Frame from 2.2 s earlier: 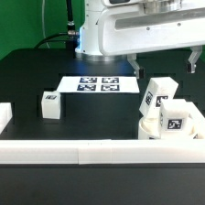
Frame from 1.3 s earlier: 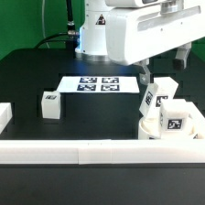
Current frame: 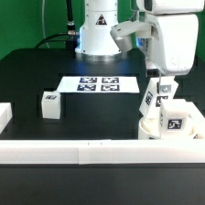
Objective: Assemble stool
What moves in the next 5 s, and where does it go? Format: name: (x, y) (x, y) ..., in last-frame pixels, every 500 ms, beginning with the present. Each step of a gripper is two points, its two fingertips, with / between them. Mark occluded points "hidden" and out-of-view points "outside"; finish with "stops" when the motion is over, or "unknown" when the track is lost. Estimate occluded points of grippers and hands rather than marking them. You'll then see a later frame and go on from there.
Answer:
white tagged stool leg: (158, 100) (158, 100) (158, 100) (158, 101) (159, 101) (162, 101) (165, 100) (172, 101) (177, 101) (183, 102) (183, 102)
white tagged stool leg: (174, 120) (175, 120) (172, 120) (170, 120) (166, 119) (156, 117) (151, 114) (146, 111) (148, 107) (150, 102) (151, 102)
gripper: (163, 92)/(152, 80) (159, 89)/(154, 83) (156, 89)/(156, 82) (153, 89)/(161, 83) (149, 88)/(164, 84) (152, 86)/(172, 84) (153, 85)/(174, 84) (166, 84)/(183, 84) (182, 83)/(193, 85) (186, 84)/(195, 87) (180, 72)/(202, 76)

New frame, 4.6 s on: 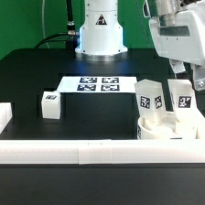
gripper: (184, 82)/(198, 87) (178, 73)/(203, 76) (178, 73)/outside (177, 76)/outside (180, 77)/outside (187, 80)/(202, 70) (188, 85)/(190, 75) (185, 97)/(183, 85) (183, 95)/(183, 88) (179, 95)/(186, 88) (178, 94)/(193, 90)

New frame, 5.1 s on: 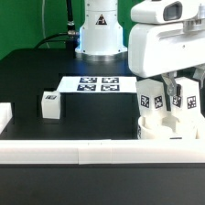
white tagged stool leg: (185, 102) (186, 102) (187, 102) (188, 103) (190, 104) (191, 105) stops
gripper: (177, 94)/(193, 90) (177, 93)/(197, 91) (179, 92)/(199, 93) (182, 91)/(198, 94) (189, 92)/(195, 96) (192, 85)/(203, 92) (188, 84)/outside (183, 84)/outside (181, 86)/outside (184, 91)/outside (189, 98)/outside

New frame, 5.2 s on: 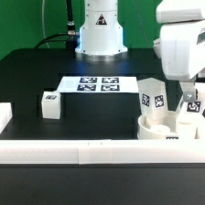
white tagged stool leg: (191, 105) (191, 105) (190, 105) (191, 106) (190, 106) (187, 107) (183, 107) (183, 107) (184, 106) (182, 106) (182, 106)
white tagged stool leg: (153, 100) (153, 100) (152, 100) (153, 101) (153, 100) (153, 100) (155, 100) (157, 100) (158, 100) (155, 100) (154, 100)
gripper: (192, 99)/(202, 89) (194, 99)/(192, 90) (192, 97)/(192, 92) (188, 97)/(198, 92) (185, 97)/(201, 93) (176, 96)/(197, 95) (175, 95)/(195, 96) (179, 95)/(193, 97) (187, 94)/(192, 97) (189, 94)/(187, 99) (193, 81)/(193, 88)

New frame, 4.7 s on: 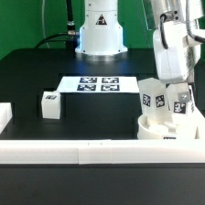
white tagged stool leg: (182, 106) (182, 106) (182, 106) (182, 106) (182, 106) (182, 106) (182, 106) (182, 106) (184, 106) (187, 107) (187, 107)
gripper: (189, 94)/(187, 99) (192, 81)/(196, 88) (186, 77)/outside (180, 79)/outside (179, 81)/outside (179, 86)/outside (179, 97)/(195, 86) (178, 99)/(190, 90) (178, 96)/(191, 92) (178, 95)/(198, 94) (179, 94)/(200, 95)

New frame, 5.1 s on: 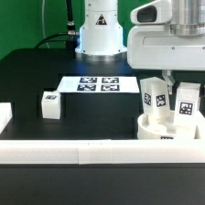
white tagged stool leg: (155, 100) (155, 100) (155, 100) (157, 97) (162, 95) stops
round white stool seat: (167, 128) (167, 128) (167, 128) (165, 126) (164, 123) stops
gripper: (179, 93)/(200, 95) (185, 92)/(200, 97) (190, 92)/(199, 97) (192, 93)/(192, 98) (197, 93)/(189, 98) (178, 68)/(166, 74) (167, 65)/(154, 70) (122, 67)/(114, 71) (108, 70)/(105, 73) (100, 75)/(125, 79) (79, 81)/(115, 81)

